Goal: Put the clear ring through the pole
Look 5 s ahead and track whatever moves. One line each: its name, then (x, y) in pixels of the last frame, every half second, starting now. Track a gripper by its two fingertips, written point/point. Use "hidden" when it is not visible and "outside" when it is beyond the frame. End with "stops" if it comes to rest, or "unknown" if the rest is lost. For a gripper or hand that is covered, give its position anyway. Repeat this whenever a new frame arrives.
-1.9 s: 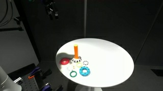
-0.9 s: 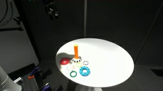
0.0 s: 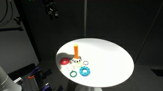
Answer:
gripper: (57, 19)/(52, 20) (57, 19)/(52, 20) (57, 20)/(53, 21) (61, 24)/(56, 24) (61, 31)/(56, 29) (59, 35)/(54, 32) (60, 40)/(55, 37) (65, 45)/(60, 42) (68, 48)/(63, 44) (68, 48)/(63, 44) (68, 52)/(63, 48)

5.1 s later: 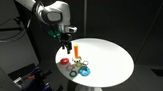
clear ring: (70, 68) (70, 68) (70, 68) (70, 68) (70, 68) (70, 68) (70, 68) (70, 68) (71, 67) (71, 64) (73, 60)
gripper: (69, 54)/(64, 49) (71, 58)/(66, 53) (72, 60)/(68, 55) (73, 64)/(68, 59) (72, 67)/(68, 62) (72, 69)/(68, 64) (72, 71)/(68, 65) (72, 71)/(68, 66) (72, 70)/(69, 65) (73, 68)/(69, 63) (73, 63)/(69, 58)

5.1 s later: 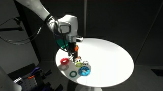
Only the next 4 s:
clear ring: (73, 59) (75, 54) (76, 49) (77, 45) (76, 43) (75, 43) (76, 44) (76, 45) (76, 45)
gripper: (74, 61)/(70, 57) (76, 56)/(71, 52) (77, 51)/(72, 48) (78, 47)/(73, 44) (77, 45)/(72, 42) (76, 44)/(72, 42) (77, 45)/(73, 43) (76, 46)/(72, 43) (76, 46)/(72, 44)

